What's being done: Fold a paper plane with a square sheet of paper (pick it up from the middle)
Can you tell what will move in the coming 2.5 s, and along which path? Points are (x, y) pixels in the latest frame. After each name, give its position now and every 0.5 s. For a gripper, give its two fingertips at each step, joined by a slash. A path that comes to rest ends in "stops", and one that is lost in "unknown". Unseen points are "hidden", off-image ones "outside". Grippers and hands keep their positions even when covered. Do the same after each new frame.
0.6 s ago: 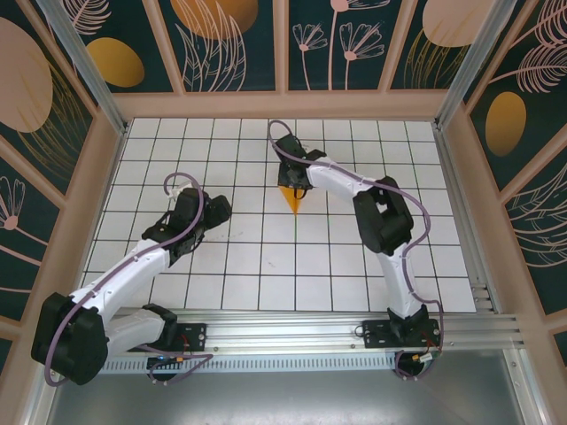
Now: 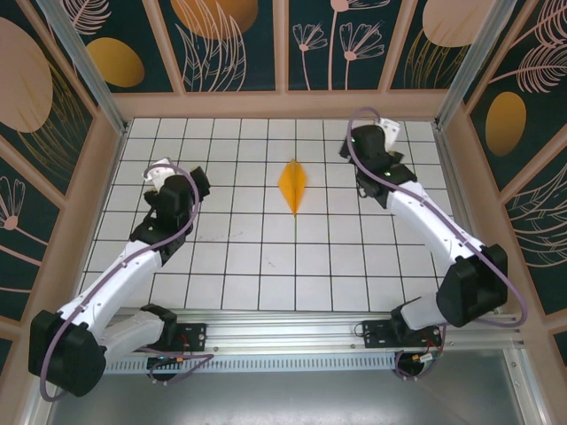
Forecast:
robot's left gripper: (161, 186)/(193, 172) (134, 214)/(165, 198) (142, 206)/(173, 196) (145, 198)/(176, 190) (148, 196)/(179, 190) (149, 195)/(181, 189)
robot's right gripper: (355, 140)/(387, 153) (415, 194)/(442, 213) (398, 192)/(427, 204) (387, 186)/(417, 193) stops

